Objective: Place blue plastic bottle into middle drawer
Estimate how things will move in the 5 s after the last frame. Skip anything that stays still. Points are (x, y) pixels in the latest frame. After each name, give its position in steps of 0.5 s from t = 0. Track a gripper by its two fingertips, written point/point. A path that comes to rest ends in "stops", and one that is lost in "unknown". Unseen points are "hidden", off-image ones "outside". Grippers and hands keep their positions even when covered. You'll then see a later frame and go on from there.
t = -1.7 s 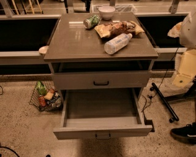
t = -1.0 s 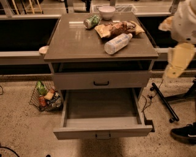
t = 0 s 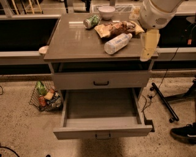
robot gripper with yellow fingers: (143, 60)/(130, 18) (140, 60)/(129, 20) (136, 60)/(128, 21) (133, 59)/(126, 23) (130, 57)/(124, 23) (128, 56)/(123, 23) (124, 55)/(121, 23) (119, 54)/(117, 23) (116, 55)/(114, 25) (114, 57)/(112, 28) (113, 57)/(111, 32)

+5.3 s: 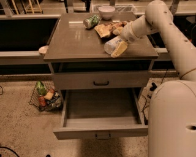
clear plastic bottle with blue label: (117, 44) (117, 42) (116, 41) (116, 39) (115, 36) (113, 33) (110, 29) (107, 29) (105, 29) (103, 29) (99, 31)
robot gripper with yellow fingers: (112, 56)/(110, 34) (111, 53)/(109, 35) (110, 50)/(107, 36) (108, 47)/(106, 36) (108, 43)/(104, 32) (107, 39)/(103, 28) (104, 36)/(100, 25) (102, 36)/(96, 23) (100, 36)/(94, 23) (98, 37)/(92, 22) (96, 40)/(89, 24)

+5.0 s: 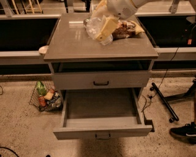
clear plastic bottle with blue label: (99, 31) (93, 53) (90, 61) (90, 75) (89, 91) (91, 99) (92, 102) (98, 101) (104, 99) (107, 102) (107, 105)
robot gripper with yellow fingers: (96, 40)/(89, 24) (88, 60)/(84, 45) (86, 67)/(82, 52) (85, 81)/(82, 66) (84, 94)/(83, 82) (85, 101)/(84, 89) (87, 103)/(87, 92) (91, 102)/(92, 92) (96, 100)/(98, 91) (100, 102)/(102, 93) (100, 103)/(102, 95)

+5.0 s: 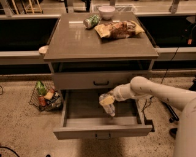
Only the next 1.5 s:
clear plastic bottle with blue label: (107, 105) (106, 107) (106, 108) (106, 109)
robot gripper with yellow fingers: (100, 103)/(102, 95) (99, 105)/(101, 97) (98, 106)/(100, 98) (97, 106)/(100, 99)

